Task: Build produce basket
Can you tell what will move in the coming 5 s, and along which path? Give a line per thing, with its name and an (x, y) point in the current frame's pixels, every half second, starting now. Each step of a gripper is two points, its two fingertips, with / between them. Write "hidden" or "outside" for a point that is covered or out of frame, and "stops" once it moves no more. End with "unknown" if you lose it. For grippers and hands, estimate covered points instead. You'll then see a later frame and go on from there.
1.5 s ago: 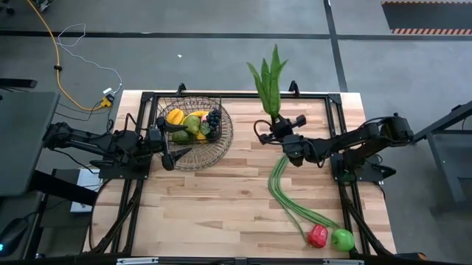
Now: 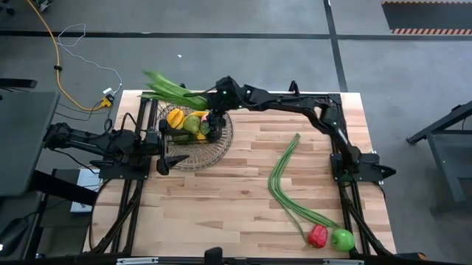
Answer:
leafy green vegetable: (176, 94) (177, 95) (179, 95) (182, 105) stops
robot's right gripper: (207, 107)/(207, 106) (211, 106)/(211, 103) (212, 104)/(214, 97) (217, 106)/(219, 96) (240, 110)/(242, 100) (269, 138)/(272, 129) (270, 149)/(275, 141) (256, 139)/(258, 129) (254, 140)/(256, 130) (260, 168)/(263, 162) (304, 216)/(314, 213)

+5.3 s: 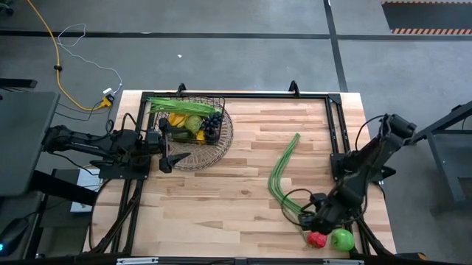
robot's right gripper: (313, 231)/(324, 230) (311, 236)/(323, 236) (310, 232)/(321, 232) (312, 234)/(323, 233) (316, 233)/(324, 232) (318, 230)/(318, 230) (321, 236)/(323, 236) (316, 242)/(334, 238) (315, 237)/(334, 234) (312, 239)/(330, 236) (313, 238)/(329, 235)

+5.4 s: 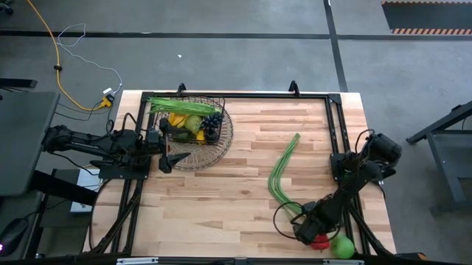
red bell pepper: (319, 239) (290, 212) (260, 184) (234, 160) (220, 150) (216, 137) (216, 121) (215, 111) (212, 107) stops
robot's right gripper: (311, 236)/(323, 233) (303, 242)/(312, 236) (261, 204)/(265, 195) (228, 161)/(229, 150) (217, 153)/(217, 142) (214, 137)/(216, 125) (215, 123)/(219, 112) (205, 113)/(210, 104) (206, 107)/(213, 98) stops

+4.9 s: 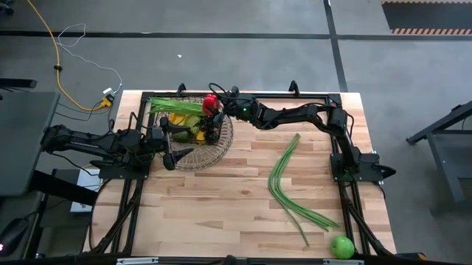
robot's right gripper: (206, 106)/(212, 97) (203, 112)/(209, 98) (213, 96)/(224, 86) (222, 107)/(230, 94) (263, 127)/(262, 113) (266, 129)/(266, 114) (264, 129)/(265, 115) (264, 130)/(265, 116) (271, 172)/(274, 161) (308, 214)/(320, 205) (320, 243)/(331, 230)

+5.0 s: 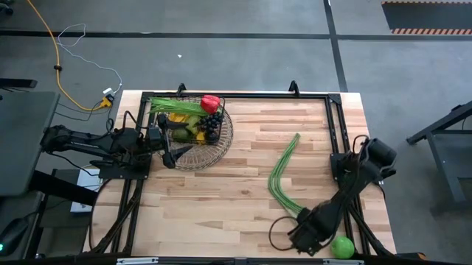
green apple: (342, 247) (342, 247) (342, 247) (342, 247) (343, 247) (344, 247) (342, 248) (339, 248) (336, 249) (324, 233) (299, 203)
robot's right gripper: (320, 243)/(331, 230) (330, 250)/(338, 240) (325, 252)/(332, 244) (327, 251)/(333, 243) (327, 250)/(333, 242) (332, 252)/(338, 244) (334, 250)/(337, 245) (335, 248)/(336, 248) (334, 247)/(334, 247) (317, 237)/(317, 237) (282, 197)/(282, 197)

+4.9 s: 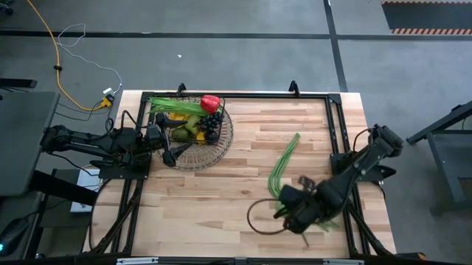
green apple: (310, 211) (257, 170) (221, 135) (203, 120) (192, 125) (183, 125) (173, 121) stops
robot's left gripper: (188, 123)/(192, 143) (189, 125)/(192, 146) (189, 126)/(191, 148) (184, 121)/(186, 143) (184, 121)/(186, 143) (183, 121)/(186, 143) (184, 122)/(187, 144) (186, 124)/(187, 146) (194, 129)/(196, 150) (196, 134)/(196, 153) (197, 137)/(196, 156)
robot's right gripper: (288, 206)/(288, 206) (254, 171)/(254, 171) (219, 128)/(219, 128) (204, 114)/(204, 114) (195, 120)/(195, 120) (196, 121)/(196, 121) (221, 119)/(221, 119) (258, 142)/(258, 142) (262, 138)/(262, 138) (257, 135)/(258, 134) (270, 140)/(279, 135)

